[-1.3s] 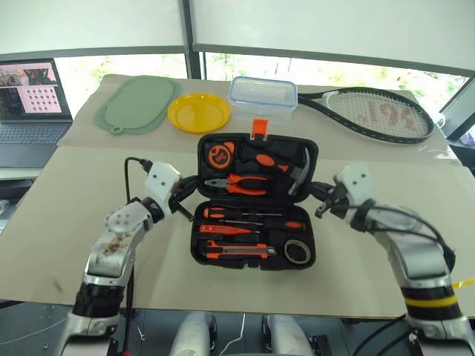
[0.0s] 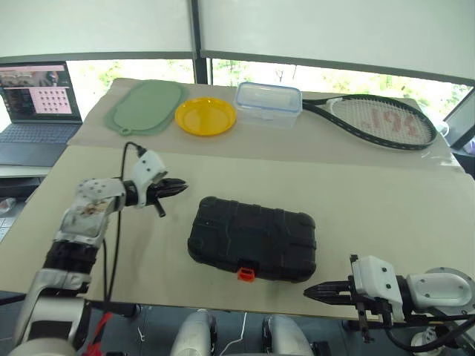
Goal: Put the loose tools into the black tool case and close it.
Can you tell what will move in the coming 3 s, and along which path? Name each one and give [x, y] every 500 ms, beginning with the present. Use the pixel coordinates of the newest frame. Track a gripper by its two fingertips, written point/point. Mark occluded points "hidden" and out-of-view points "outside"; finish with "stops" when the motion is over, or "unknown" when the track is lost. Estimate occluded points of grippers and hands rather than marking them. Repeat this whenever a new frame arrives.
black tool case with orange latch: [252, 239] [250, 232] [248, 229] [243, 225] [243, 225] [240, 222] [238, 218]
left gripper: [186, 182]/[188, 186] [198, 202]/[199, 204] [217, 198]/[216, 200] [239, 220]/[238, 222] [242, 223]/[240, 225] [240, 221]/[239, 223] [243, 217]/[241, 219]
right gripper: [304, 294]/[304, 291] [304, 256]/[305, 254] [302, 248]/[303, 246] [293, 234]/[294, 231] [279, 256]/[280, 254] [264, 252]/[265, 249] [266, 239]/[267, 237]

